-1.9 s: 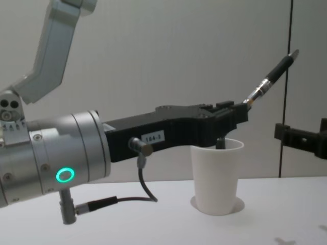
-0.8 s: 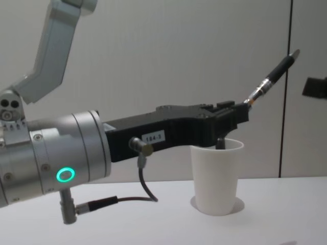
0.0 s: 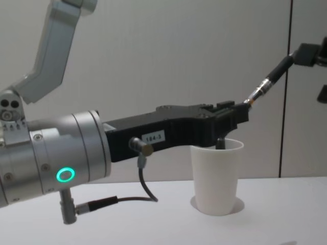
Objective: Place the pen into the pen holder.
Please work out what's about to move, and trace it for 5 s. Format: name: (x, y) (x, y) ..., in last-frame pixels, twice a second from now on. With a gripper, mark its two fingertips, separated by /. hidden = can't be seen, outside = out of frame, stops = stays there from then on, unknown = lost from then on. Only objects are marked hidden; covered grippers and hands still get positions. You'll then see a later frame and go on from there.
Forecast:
left gripper: (243, 112)/(230, 109) (243, 112)/(230, 109) (243, 112)/(230, 109) (243, 112)/(230, 109) (243, 112)/(230, 109) (243, 112)/(230, 109) (243, 112)/(230, 109) (243, 113)/(230, 109) (244, 113)/(230, 110) (244, 113)/(230, 110) (252, 114)/(224, 109)
right gripper: (303, 54)/(324, 95) (284, 61)/(309, 103) (274, 60)/(301, 101) (264, 60)/(292, 100) (257, 58)/(286, 98) (251, 55)/(279, 95) (246, 52)/(273, 93) (253, 55)/(274, 86) (260, 58)/(274, 79) (267, 60)/(275, 72) (267, 61)/(275, 72)

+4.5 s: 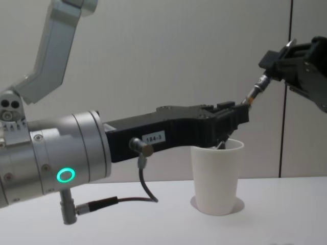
black and silver pen: (255, 95) (256, 95) (257, 95) (259, 94) (270, 91) (288, 84) (293, 76) (277, 73) (255, 77) (235, 90) (220, 112)
left gripper: (244, 113)/(230, 110) (252, 114)/(224, 109) (260, 115)/(219, 108) (266, 116)/(213, 107) stops
right gripper: (267, 60)/(275, 72) (267, 61)/(275, 72) (267, 61)/(275, 73) (269, 61)/(278, 72) (280, 58)/(288, 69) (297, 52)/(305, 62) (300, 44)/(308, 51) (280, 43)/(289, 48) (255, 49)/(264, 53) (234, 64)/(244, 66) (216, 86)/(227, 87)

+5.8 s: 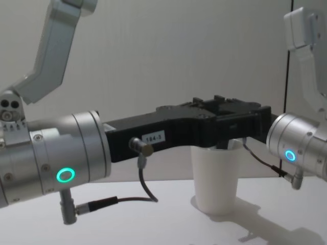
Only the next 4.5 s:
left gripper: (266, 116)/(213, 107) (266, 116)/(213, 107) (266, 116)/(213, 107) (266, 116)/(213, 107) (260, 119)/(208, 109) (239, 125)/(188, 113) (210, 130)/(160, 116) (182, 129)/(135, 114) (173, 128)/(125, 112) (164, 126)/(116, 110)
right gripper: (197, 105)/(218, 102) (200, 99)/(229, 97) (203, 94)/(239, 92) (214, 89)/(254, 87) (232, 91)/(274, 90) (253, 109)/(297, 106) (279, 131)/(325, 125) (284, 135)/(326, 128) stops

